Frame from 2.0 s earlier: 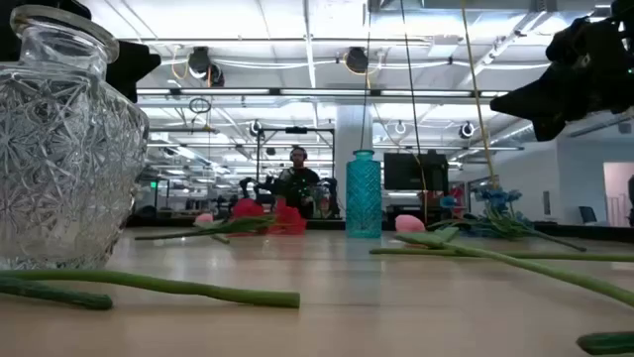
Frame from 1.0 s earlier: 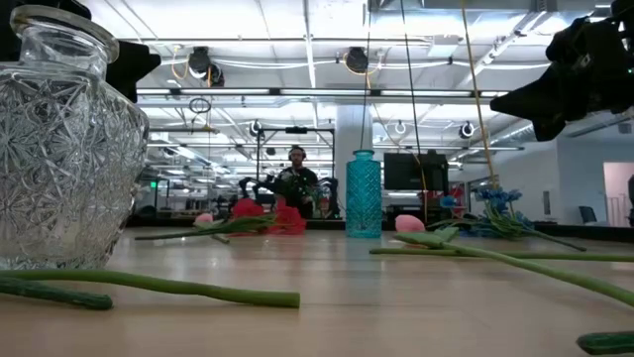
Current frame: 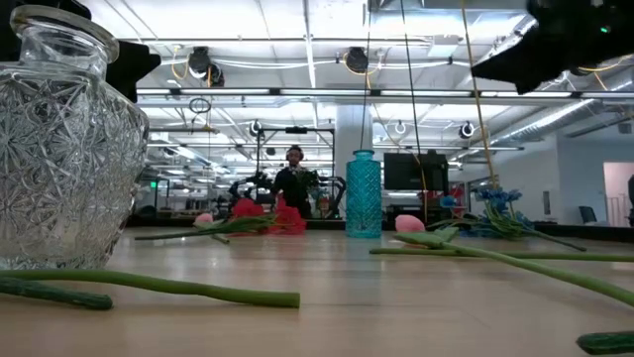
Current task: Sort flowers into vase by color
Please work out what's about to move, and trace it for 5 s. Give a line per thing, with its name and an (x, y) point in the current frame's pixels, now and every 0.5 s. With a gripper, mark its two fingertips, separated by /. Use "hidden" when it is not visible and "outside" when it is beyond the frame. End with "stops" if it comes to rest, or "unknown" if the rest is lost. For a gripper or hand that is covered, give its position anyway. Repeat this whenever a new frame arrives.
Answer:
light pink tulip: (485, 254) (485, 254) (485, 254) (481, 253) (476, 252) (438, 177) (421, 102) (404, 82) (387, 77) (369, 71) (359, 88)
robot's right gripper: (466, 75)/(466, 75) (432, 101)/(432, 101) (420, 154)/(422, 155) (418, 218)/(439, 221) (410, 245)/(422, 246) (420, 162)/(420, 163) (411, 73)/(411, 73) (378, 53)/(378, 53) (361, 35)/(361, 35) (359, 27)/(359, 27) (347, 51)/(347, 52)

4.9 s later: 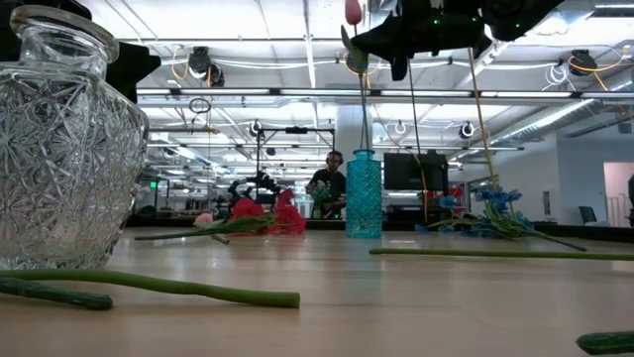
light pink tulip: (361, 82) (354, 111) (368, 116) (363, 117) (358, 119) (353, 120) stops
robot's left gripper: (159, 61)/(147, 53) (159, 61)/(147, 53) (159, 61)/(147, 53) (159, 61)/(147, 53) (161, 66)/(149, 48) (163, 70)/(153, 51) (181, 84)/(182, 70) (239, 119)/(247, 113) (242, 164)/(256, 158) (231, 206)/(245, 203) (236, 229)/(250, 228)
robot's right gripper: (350, 43)/(350, 44) (345, 57)/(346, 62) (370, 59)/(371, 64) (371, 76)/(373, 82) (400, 54)/(403, 60) (464, 118)/(465, 119) (492, 137)/(492, 137) (501, 134)/(501, 134) (515, 139)/(515, 139) (503, 136)/(503, 136) (486, 131)/(486, 131)

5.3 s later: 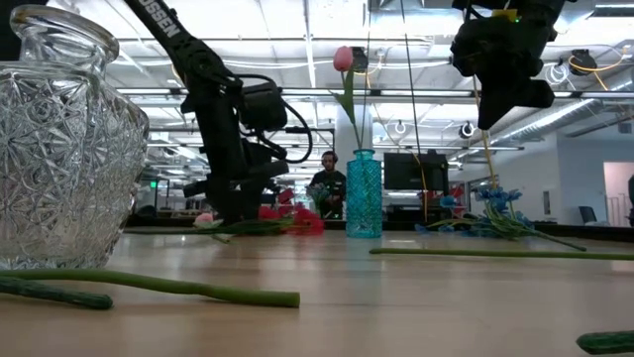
red flower bunch: (248, 227) (235, 152) (222, 77) (225, 22) (213, 7) (167, 5) hidden (88, 5) (94, 9) (93, 27) (89, 39)
robot's left gripper: (240, 237)/(251, 236) (260, 193)/(261, 192) (230, 81)/(230, 81) (239, 9)/(239, 9) outside outside outside outside outside outside outside
robot's right gripper: (482, 130)/(482, 130) (480, 130)/(480, 130) (480, 131)/(480, 131) (480, 130)/(480, 130) (473, 128)/(473, 128) (466, 125)/(466, 125) (462, 123)/(462, 123) stops

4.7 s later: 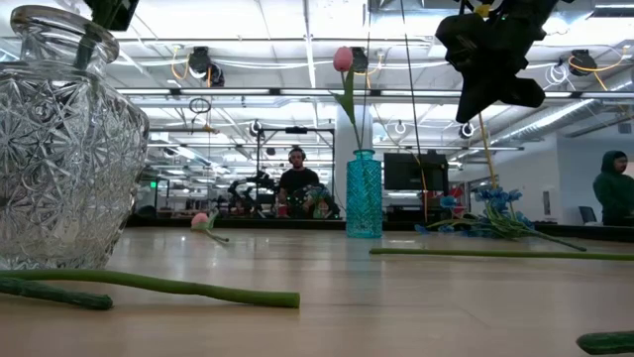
red flower bunch: (90, 38) (89, 40) (88, 42) (87, 43) (79, 46) (70, 48) stops
robot's left gripper: outside outside outside outside outside (100, 84)/(88, 42) (127, 80)/(122, 44) (121, 81)/(114, 43) (121, 80)/(115, 42) (124, 81)/(119, 44) (119, 80)/(112, 42)
robot's right gripper: (460, 122)/(460, 122) (460, 122)/(460, 122) (460, 122)/(460, 122) (460, 122)/(460, 122) (460, 122)/(460, 122) (484, 120)/(484, 120) (549, 115)/(549, 115) outside outside outside outside

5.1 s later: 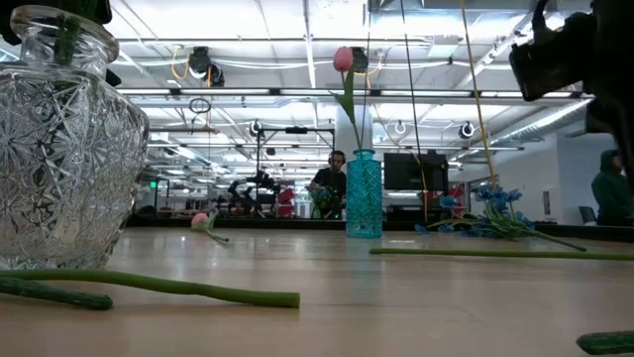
dark pink tulip: (555, 256) (555, 256) (563, 256) (547, 210) (533, 212) (527, 233) (521, 255) (521, 255) (493, 237) (456, 112) (434, 34)
robot's left gripper: (119, 80)/(112, 42) (119, 80)/(112, 42) (121, 80)/(114, 42) (122, 80)/(116, 43) (120, 80)/(114, 42) (133, 82)/(131, 48) (135, 82)/(133, 49) (119, 81)/(109, 44) (116, 80)/(103, 42) stops
robot's right gripper: outside outside outside (545, 184)/(545, 184) (496, 188)/(488, 187) (503, 190)/(477, 185) (480, 189)/(493, 189) (480, 218)/(504, 221) (488, 272)/(505, 273) (437, 159)/(437, 159) outside

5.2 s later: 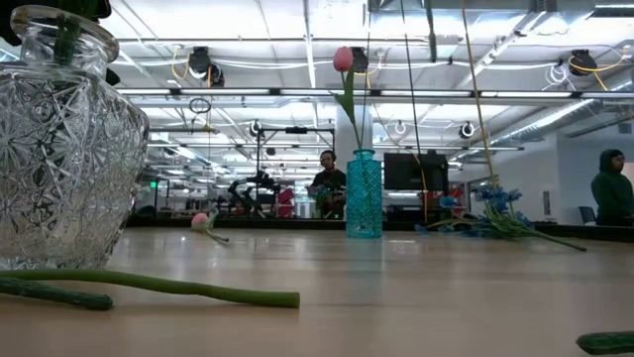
red flower bunch: (65, 48) (65, 48) (65, 48) (74, 48) (83, 49) (81, 50) (76, 50) (71, 50) (69, 50) (72, 50) (81, 52)
dark pink tulip: (430, 15) (277, 4) hidden hidden (95, 20) (85, 27) (72, 35) (62, 42) (56, 45) (53, 46) (61, 48)
robot's left gripper: (118, 79)/(107, 42) (119, 79)/(108, 42) (115, 79)/(102, 41) (115, 79)/(102, 41) (115, 79)/(102, 40) (111, 78)/(97, 39) (111, 78)/(97, 39) (111, 78)/(97, 39) (111, 78)/(97, 39) (111, 80)/(96, 41) (109, 86)/(94, 49)

